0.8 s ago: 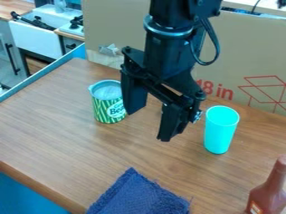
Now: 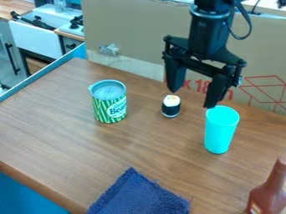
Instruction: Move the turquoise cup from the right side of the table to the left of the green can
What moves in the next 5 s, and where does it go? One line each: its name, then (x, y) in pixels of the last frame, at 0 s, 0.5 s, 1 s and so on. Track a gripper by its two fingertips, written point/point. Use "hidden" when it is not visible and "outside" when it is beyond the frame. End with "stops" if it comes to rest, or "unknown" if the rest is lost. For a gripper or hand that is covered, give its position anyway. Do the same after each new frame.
turquoise cup: (221, 130) (221, 130) (221, 130) (218, 131) (207, 132) (181, 96) (124, 54) (76, 44) (47, 59) (35, 73) (36, 80)
black robot gripper: (173, 92)/(209, 107) (184, 105)/(216, 118) (189, 121)/(222, 130) (186, 118)/(212, 124) (185, 124)/(200, 122) (161, 92)/(171, 87) (105, 54)/(113, 46) (59, 45)/(66, 36) (33, 61)/(38, 50) (20, 73)/(27, 63) (20, 80)/(28, 71)

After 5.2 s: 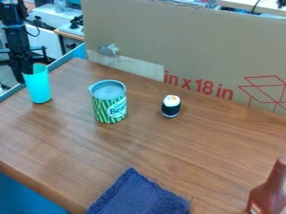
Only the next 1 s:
black robot gripper: (21, 83)/(29, 74) (16, 76)/(32, 72) (15, 39)/(46, 38)

